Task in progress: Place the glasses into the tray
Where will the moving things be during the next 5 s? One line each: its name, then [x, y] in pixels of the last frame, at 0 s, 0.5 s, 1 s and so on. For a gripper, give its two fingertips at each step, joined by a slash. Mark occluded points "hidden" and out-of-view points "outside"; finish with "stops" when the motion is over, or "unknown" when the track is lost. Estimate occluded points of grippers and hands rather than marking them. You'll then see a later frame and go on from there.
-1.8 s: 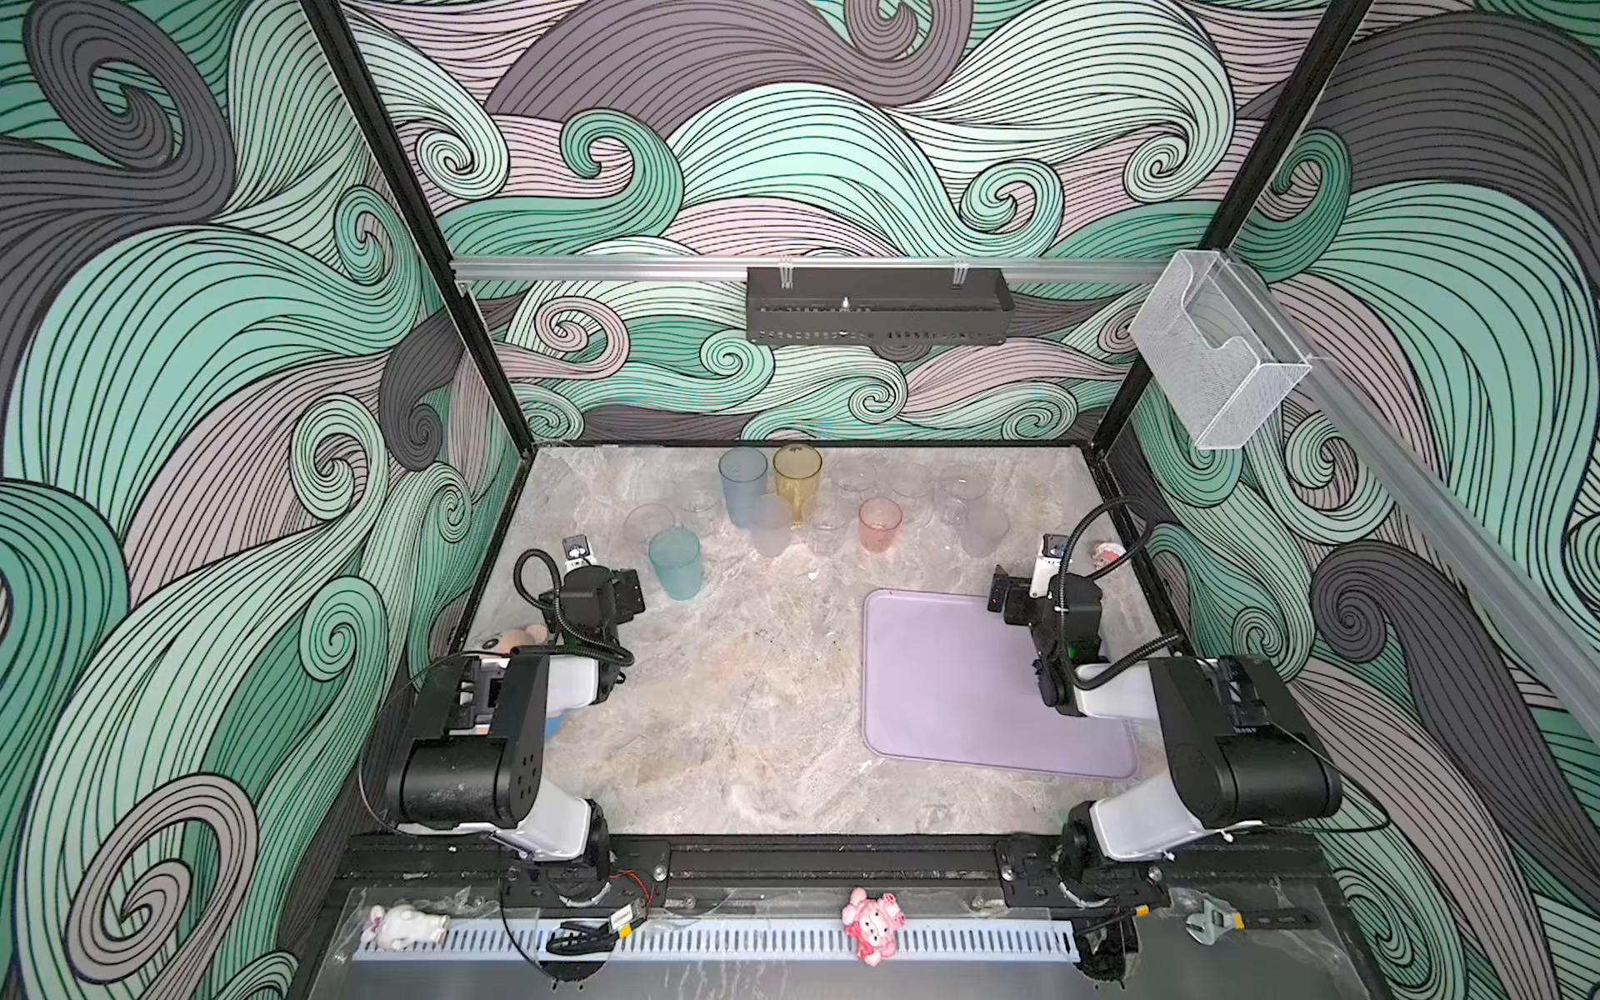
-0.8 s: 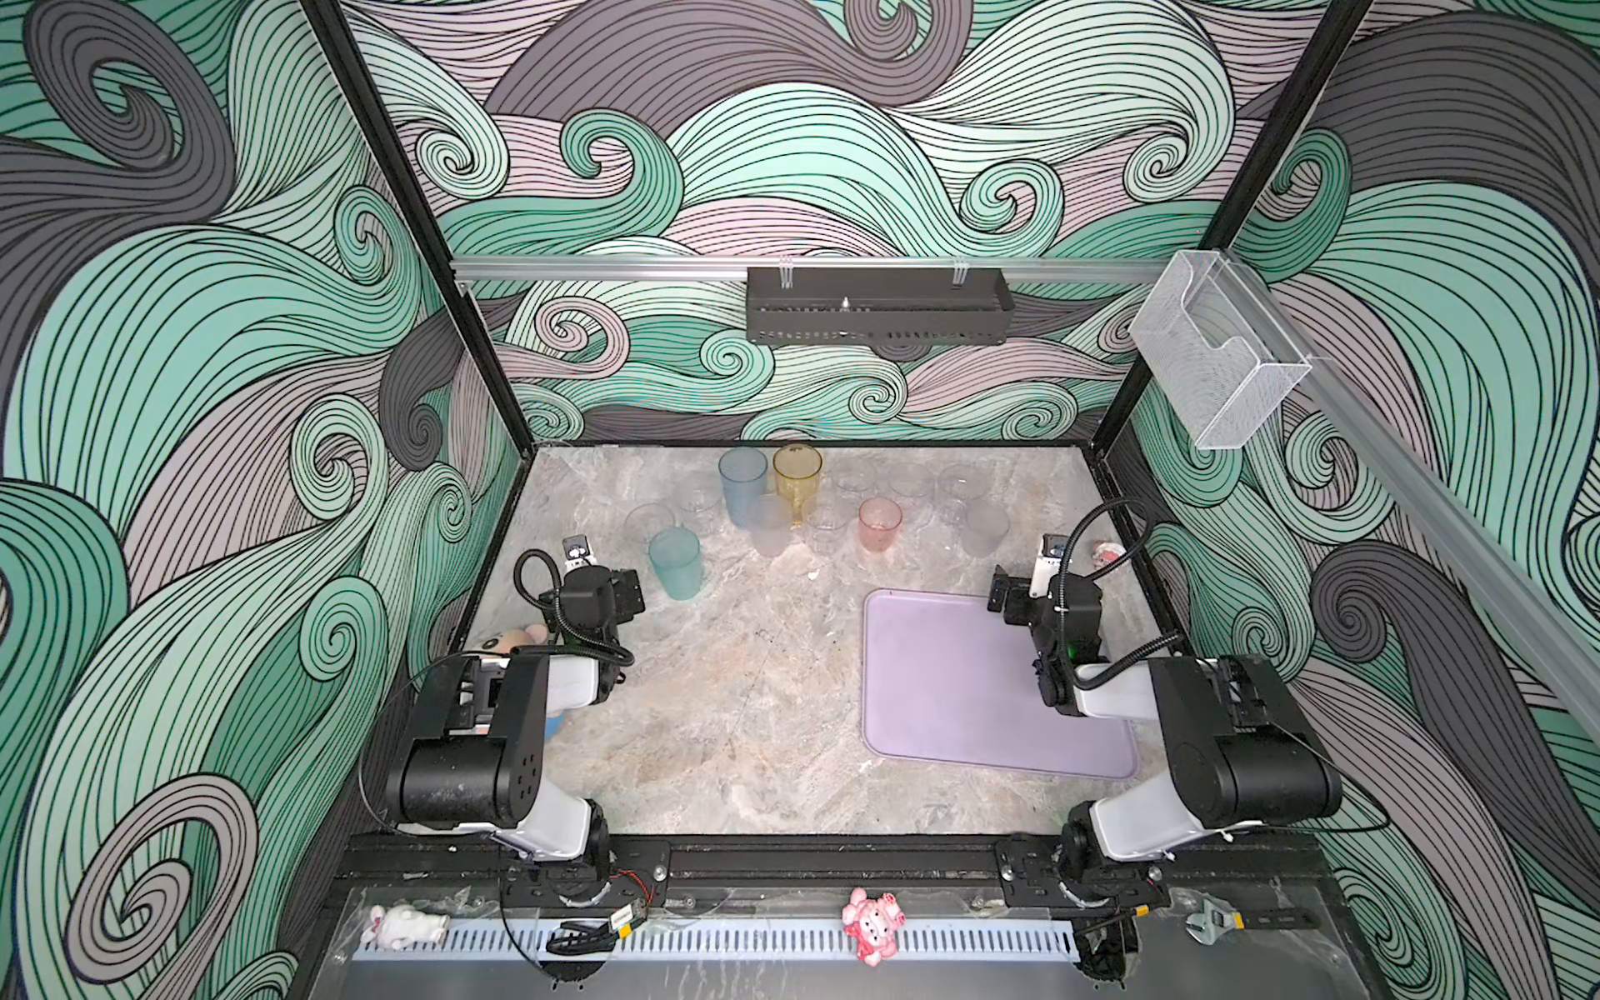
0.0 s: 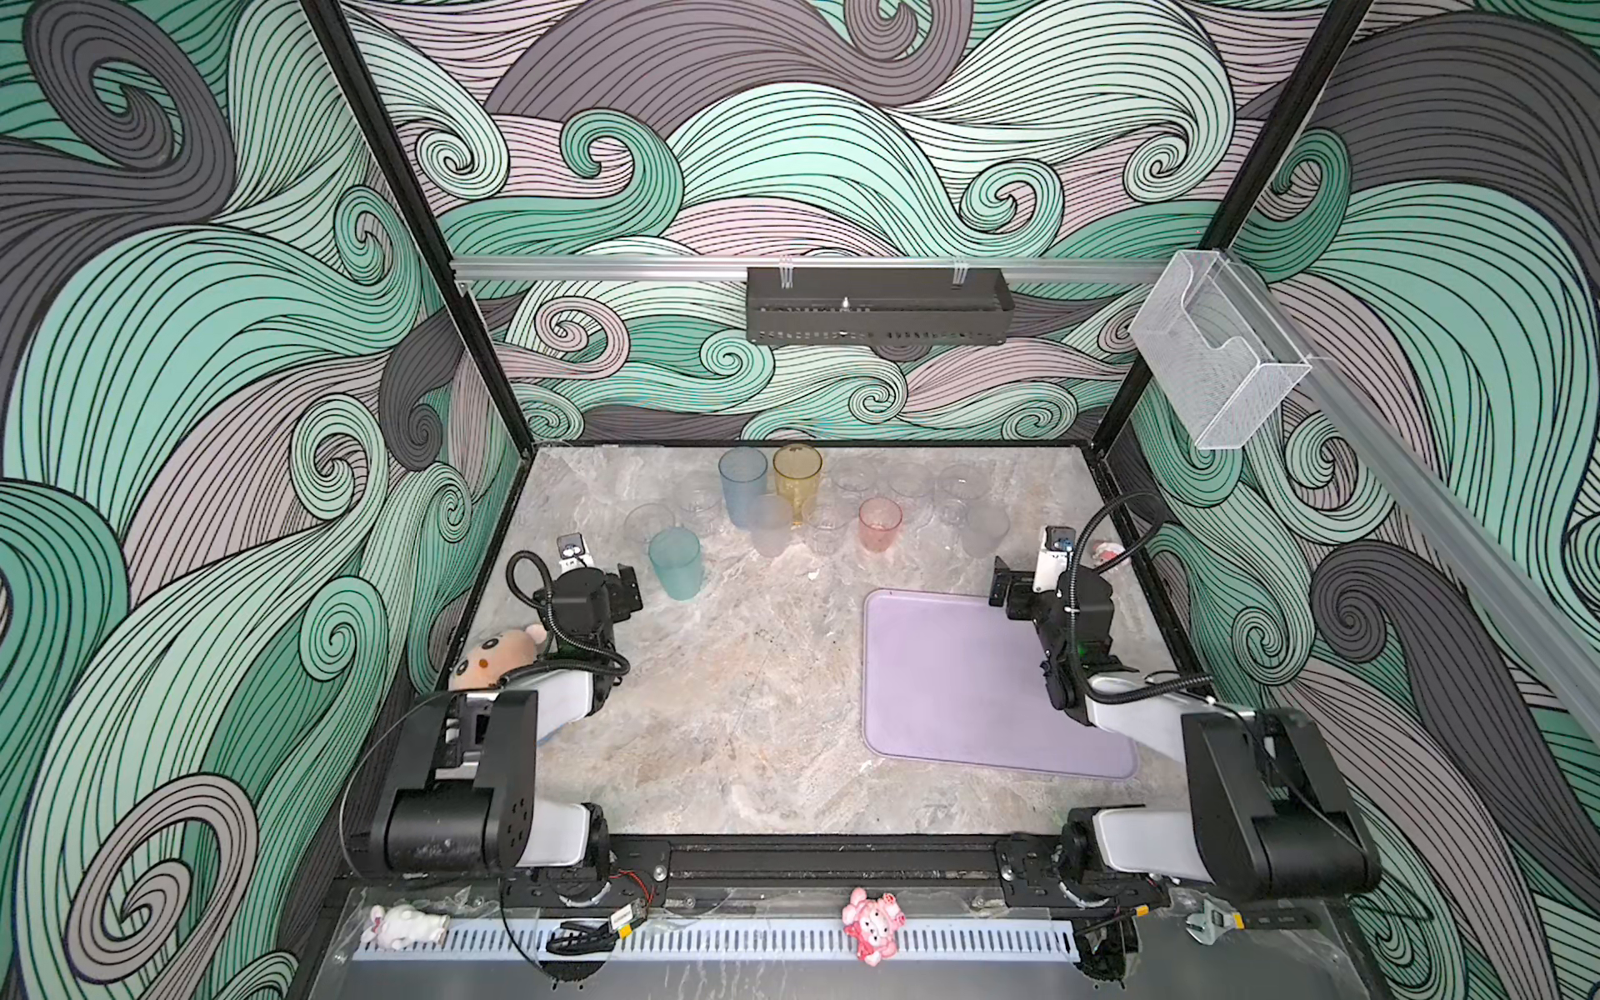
robot's left gripper: [559, 584]/[619, 569] [554, 578]/[618, 559] [535, 526]/[602, 499] [660, 505]/[711, 506] [721, 584]/[767, 595] [721, 602]/[766, 613] [720, 606]/[765, 617] [720, 604]/[766, 615] [720, 602]/[765, 613] [721, 585]/[767, 596] [718, 578]/[764, 589]
robot's right gripper: [997, 561]/[1058, 563] [996, 534]/[1061, 543] [983, 554]/[1029, 584] [930, 612]/[976, 632] [873, 643]/[901, 646] [857, 638]/[870, 639] [859, 643]/[866, 643] [851, 650]/[854, 650] [839, 656]/[848, 656] [833, 626]/[846, 625] [838, 610]/[856, 610]

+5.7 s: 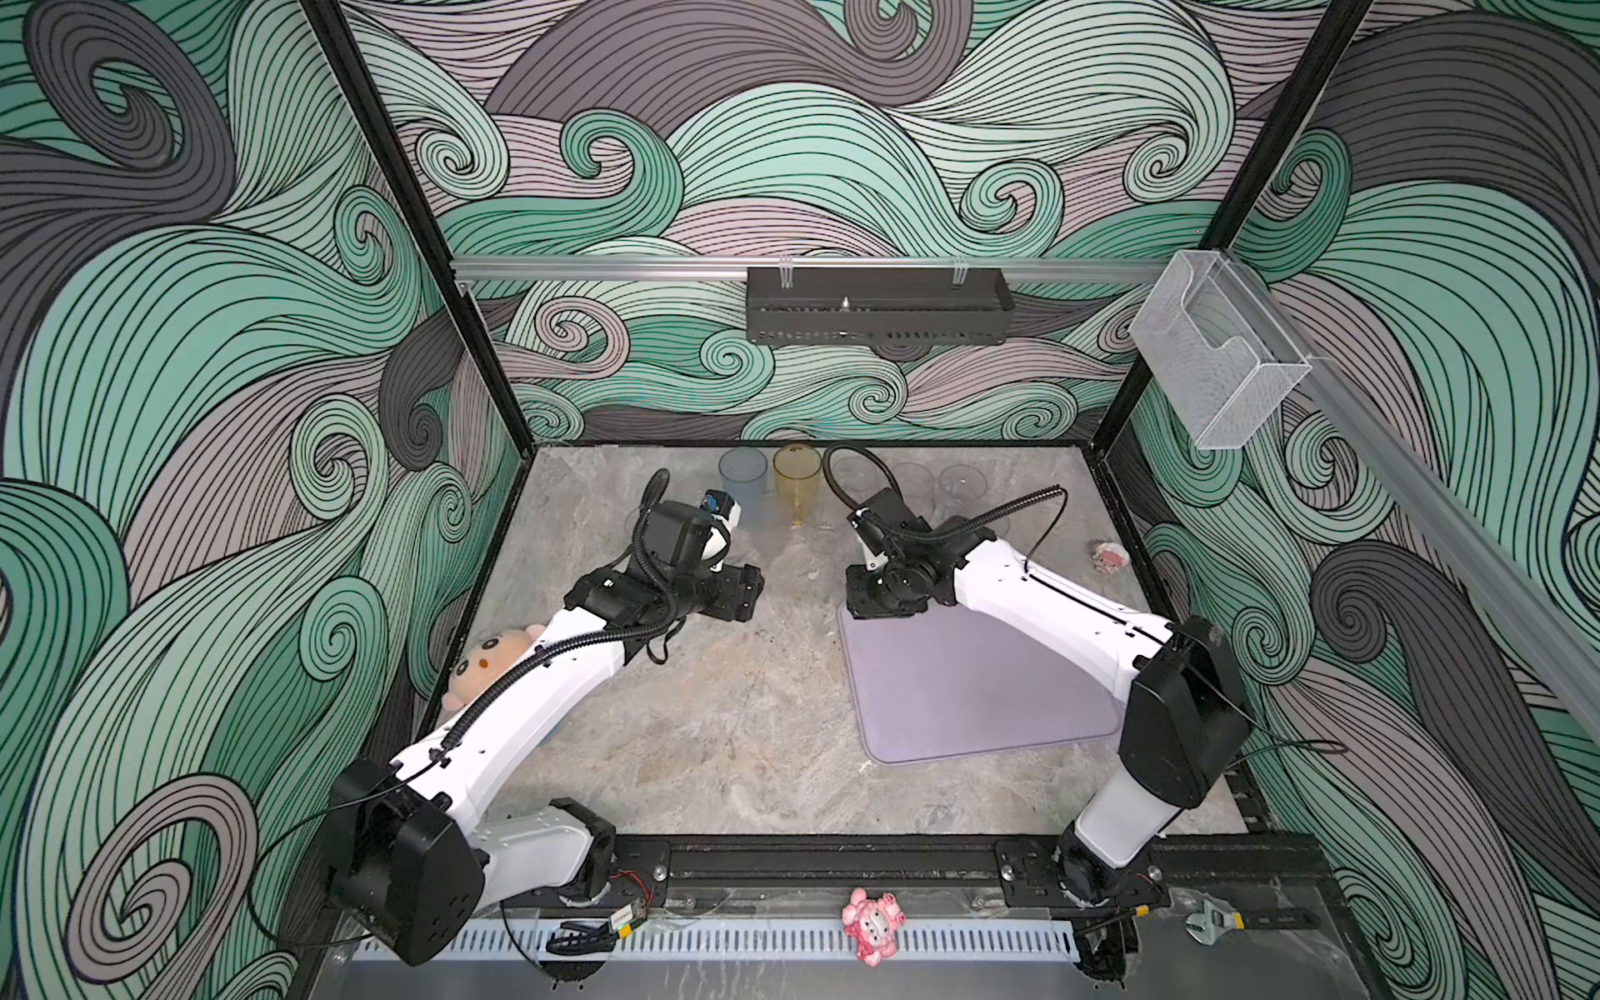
blue translucent glass: [745, 487] [745, 487] [745, 487] [745, 487] [745, 487] [745, 487] [745, 487] [745, 486] [747, 470] [748, 442] [741, 442]
robot's left gripper: [716, 573]/[763, 584] [681, 556]/[735, 561] [623, 527]/[679, 521] [649, 496]/[691, 490] [692, 466]/[723, 461] [713, 453]/[741, 450] [720, 461]/[739, 461] [725, 464]/[732, 464] [726, 465]/[727, 465] [721, 443]/[722, 443] [705, 438]/[706, 438]
robot's right gripper: [849, 605]/[872, 604] [868, 607]/[893, 606] [870, 601]/[898, 601] [872, 607]/[900, 606] [872, 622]/[900, 621] [870, 625]/[897, 623] [870, 626]/[898, 624] [870, 628]/[897, 626] [870, 626]/[897, 624] [871, 625]/[898, 623] [872, 650]/[900, 648]

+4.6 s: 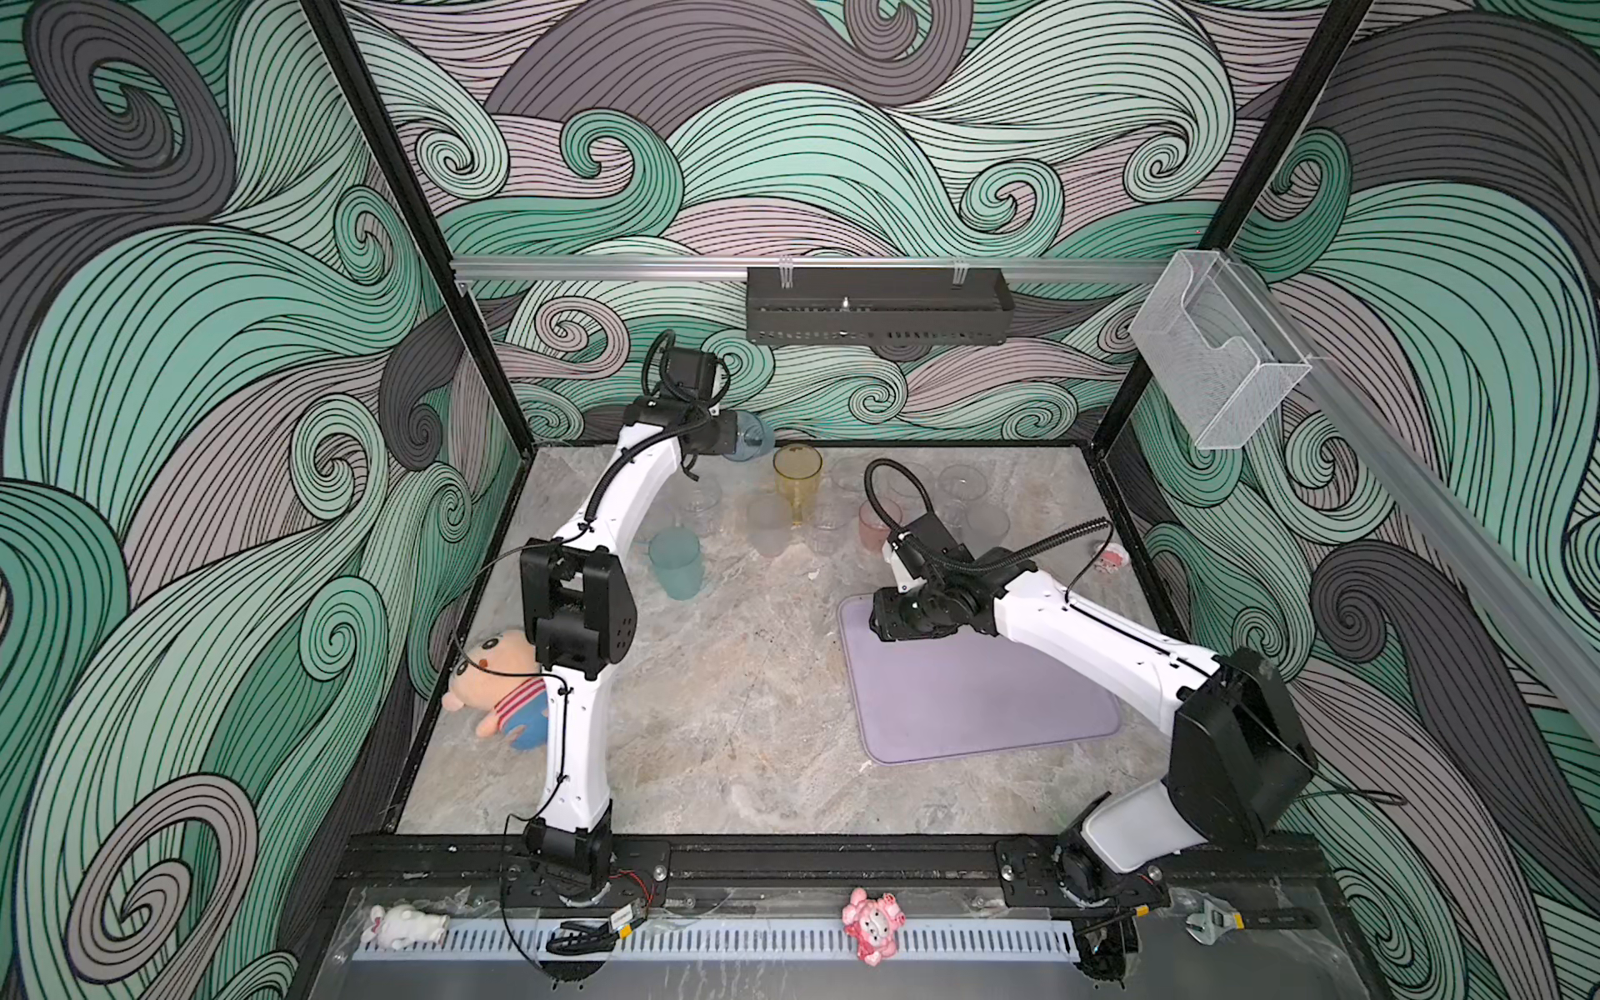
blue translucent glass: [748, 437] [740, 442] [745, 465] [743, 485] [737, 520] [757, 565] [785, 586] [793, 587] [798, 582] stops
robot's left gripper: [720, 436]/[721, 436] [704, 444]/[705, 444] [705, 466]/[707, 466] [707, 485]/[708, 486] [699, 519]/[700, 519] [735, 566]/[736, 566] [759, 589]/[760, 589] [765, 584]/[766, 585] [773, 575]/[774, 576] stops
robot's right gripper: [871, 625]/[898, 623] [870, 656]/[897, 654] [847, 681]/[874, 681] [813, 678]/[839, 679] [822, 652]/[848, 654] [857, 593]/[887, 598] [807, 586]/[839, 588] [804, 594]/[834, 596] [817, 583]/[832, 584] stops

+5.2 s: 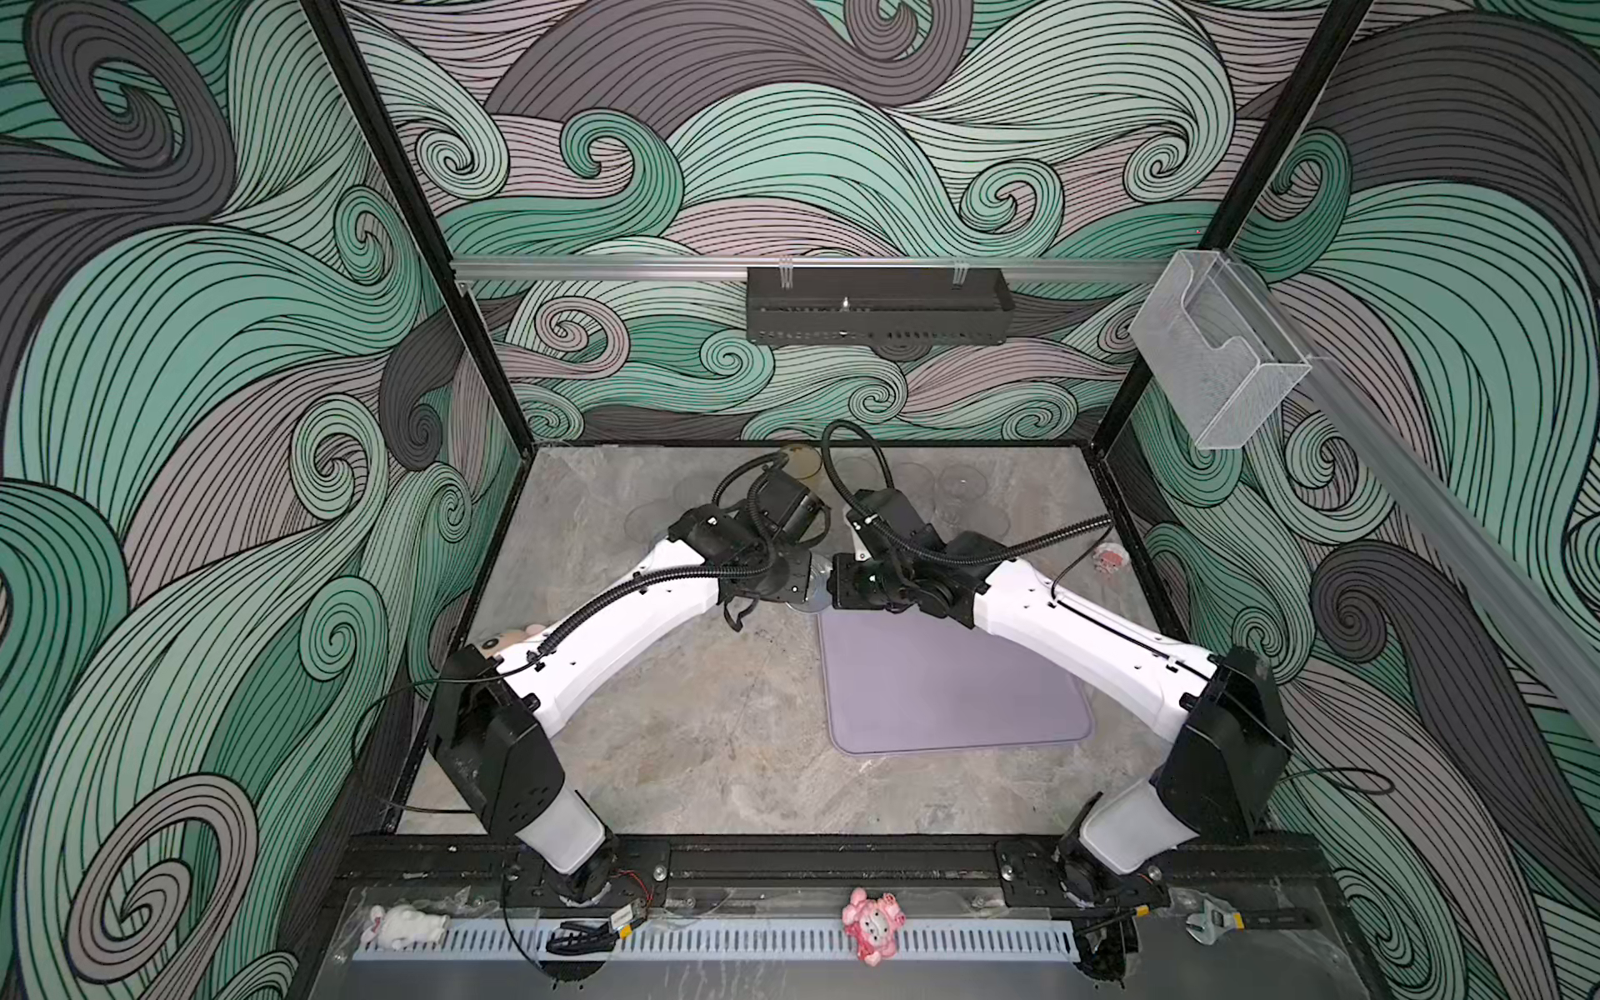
blue translucent glass: [810, 585] [823, 597] [840, 607] [845, 625] [848, 618] [848, 610] [834, 597] [817, 591] stops
lilac plastic tray: [948, 667] [948, 667] [948, 667] [948, 667] [948, 667] [948, 667] [939, 664] [920, 656] stops
robot's left gripper: [780, 578]/[782, 578] [793, 591]/[795, 591] [814, 605]/[821, 605] [805, 588]/[826, 589] [742, 583]/[774, 589] [712, 577]/[751, 583] [711, 581]/[749, 585] [707, 586]/[744, 590] [710, 589]/[746, 592] [709, 590]/[745, 594] [697, 572]/[735, 574]
robot's right gripper: [828, 587]/[834, 587] [842, 600]/[847, 601] [868, 610]/[872, 610] [881, 624]/[883, 624] [886, 611]/[888, 611] [883, 596]/[885, 596] [863, 583]/[864, 582] [840, 573]/[842, 573] [841, 575]/[843, 574] [844, 576]/[846, 575] [828, 576]/[852, 568]

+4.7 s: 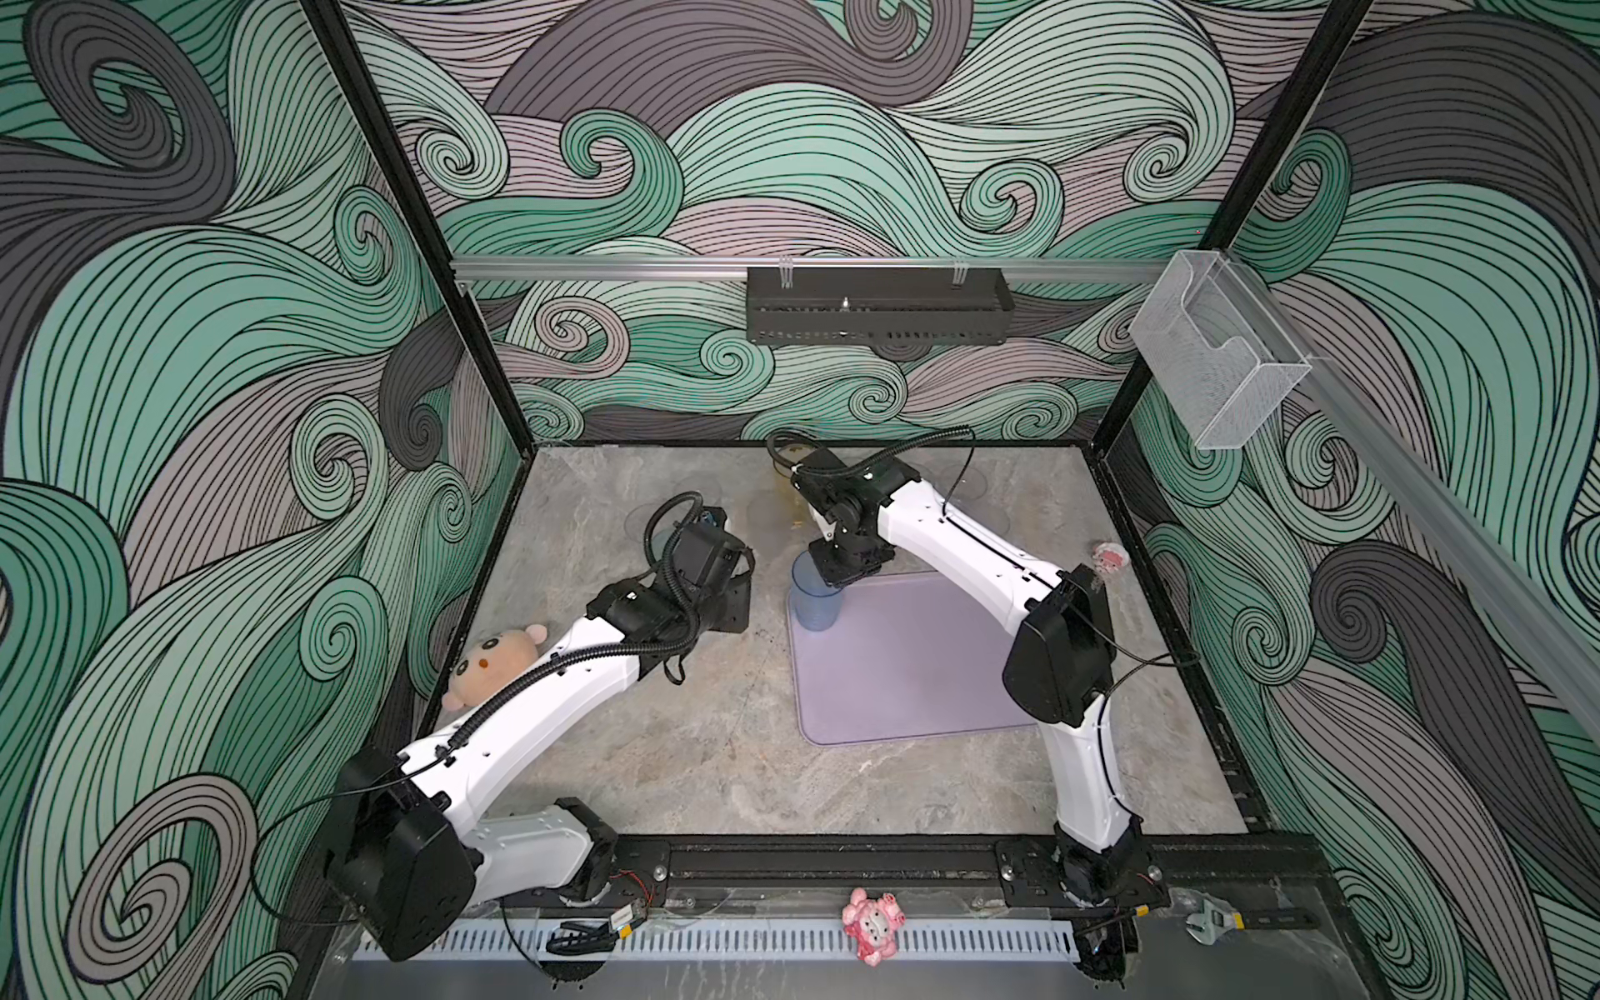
yellow translucent glass: [797, 482] [797, 482] [797, 482] [797, 482] [797, 483] [796, 480] [799, 465] [802, 450] [820, 459] [866, 479] [927, 564]
robot's left gripper: [708, 590]/[744, 593] [686, 545]/[724, 544] [685, 579]/[721, 577] [697, 603]/[732, 603] [704, 603]/[738, 603] [700, 602]/[733, 602] [700, 601]/[732, 601] [700, 599]/[731, 599] [704, 592]/[735, 592] [725, 593]/[756, 595] [726, 596]/[758, 598]
robot's right gripper: [839, 580]/[850, 575] [843, 559]/[870, 553] [856, 524]/[888, 529] [821, 465]/[853, 474] [805, 466]/[832, 471] [811, 465]/[824, 468] [819, 469]/[822, 469] [834, 441]/[835, 442] [856, 451]/[858, 451] [907, 473]/[908, 474] [977, 569]/[979, 569]

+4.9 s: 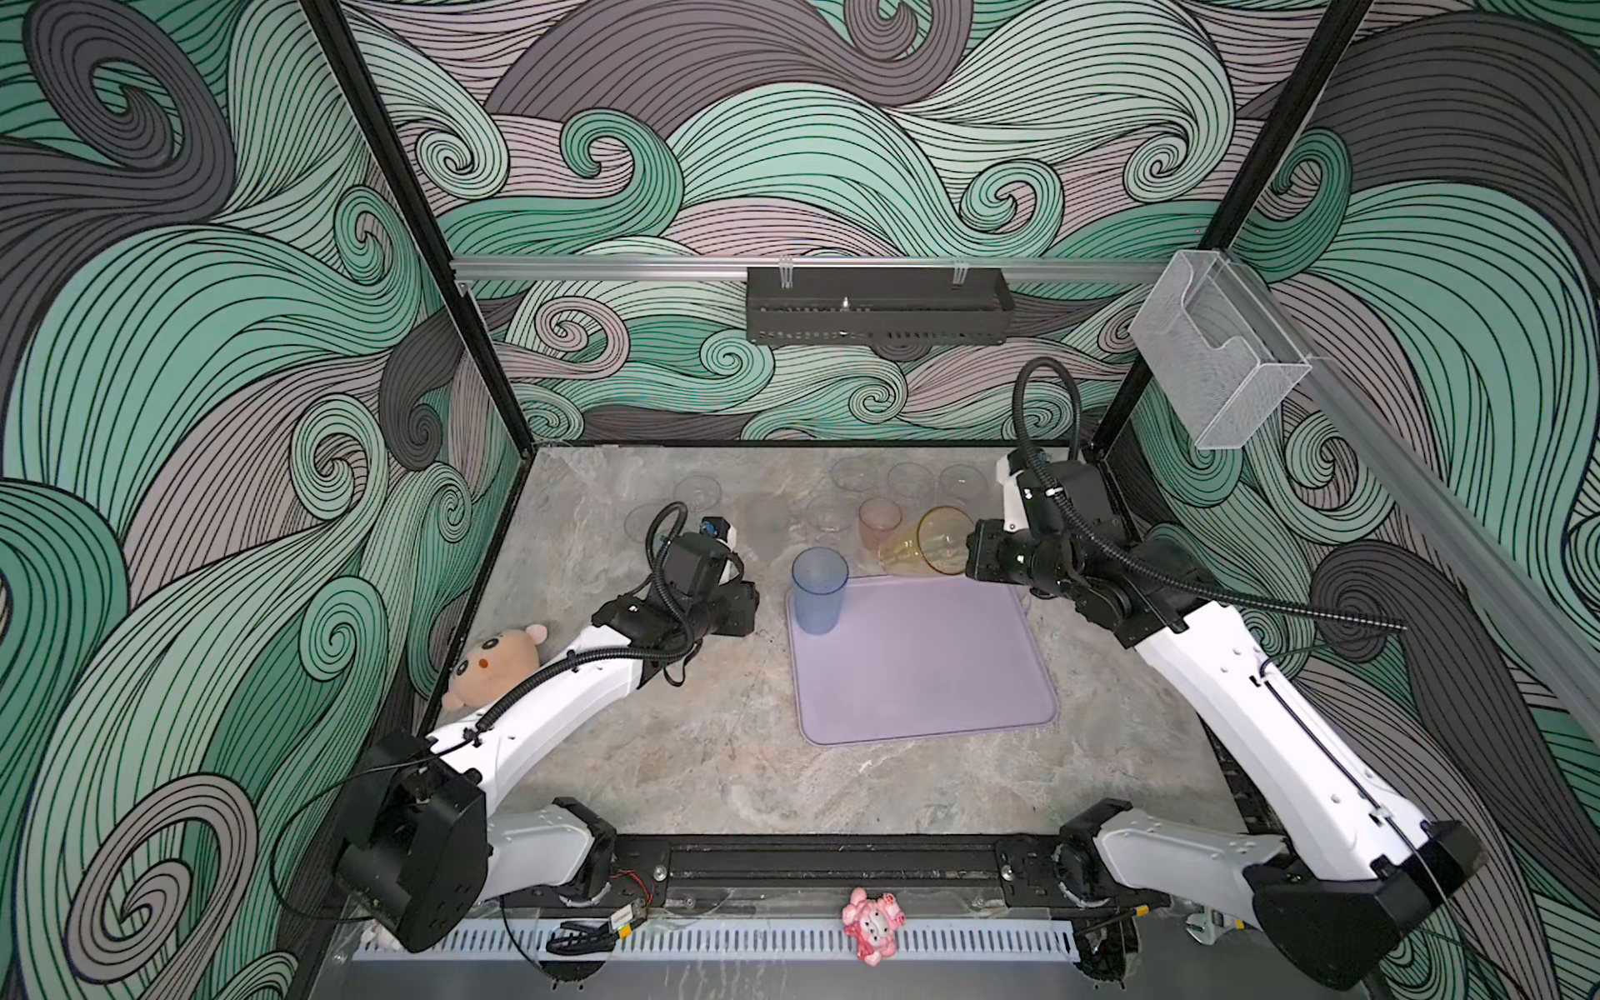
yellow translucent glass: [930, 542] [915, 648] [858, 662] [831, 652] stops
robot's left gripper: [727, 596]/[758, 598] [718, 610]/[748, 611] [710, 612]/[740, 612] [709, 612]/[740, 613] [711, 609]/[741, 609] [702, 608]/[733, 608] [700, 608]/[731, 607] [696, 612]/[727, 610] [679, 616]/[716, 611] [674, 614]/[721, 609] [680, 587]/[730, 584]
robot's right gripper: [969, 540]/[970, 540] [957, 644]/[959, 644] [885, 645]/[887, 645] [856, 631]/[858, 631] [845, 627]/[859, 623] [846, 613]/[872, 606] [852, 608]/[879, 604] [854, 606]/[882, 604] [843, 587]/[872, 586] [868, 544]/[897, 546] [881, 541]/[908, 546]

